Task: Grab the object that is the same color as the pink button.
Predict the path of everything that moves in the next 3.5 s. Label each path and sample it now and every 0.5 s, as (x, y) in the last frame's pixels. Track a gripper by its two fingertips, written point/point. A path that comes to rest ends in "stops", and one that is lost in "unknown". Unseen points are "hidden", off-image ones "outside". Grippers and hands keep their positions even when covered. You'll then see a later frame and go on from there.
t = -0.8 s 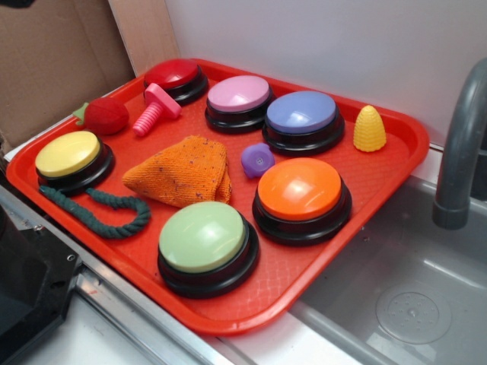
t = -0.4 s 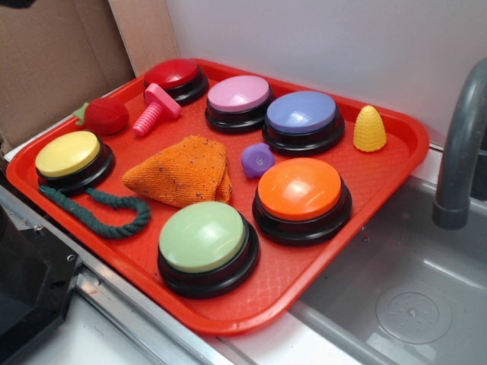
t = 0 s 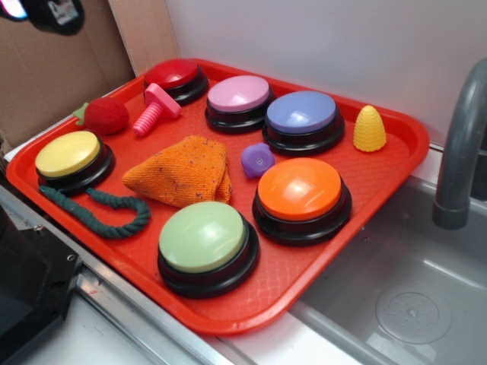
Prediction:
pink toy bolt: (157, 109) (157, 109) (157, 109) (157, 109) (157, 109) (154, 109) (150, 69) (145, 18)
red plush strawberry: (103, 116) (102, 116) (101, 115) (100, 115) (93, 115) (88, 115) stops
robot's right gripper: (23, 9)/(65, 16) (91, 47)/(134, 54) (123, 87)/(166, 98) (126, 105)/(169, 116) (129, 110)/(169, 117) (139, 112)/(161, 115) (125, 87)/(146, 89) (123, 17)/(145, 16)

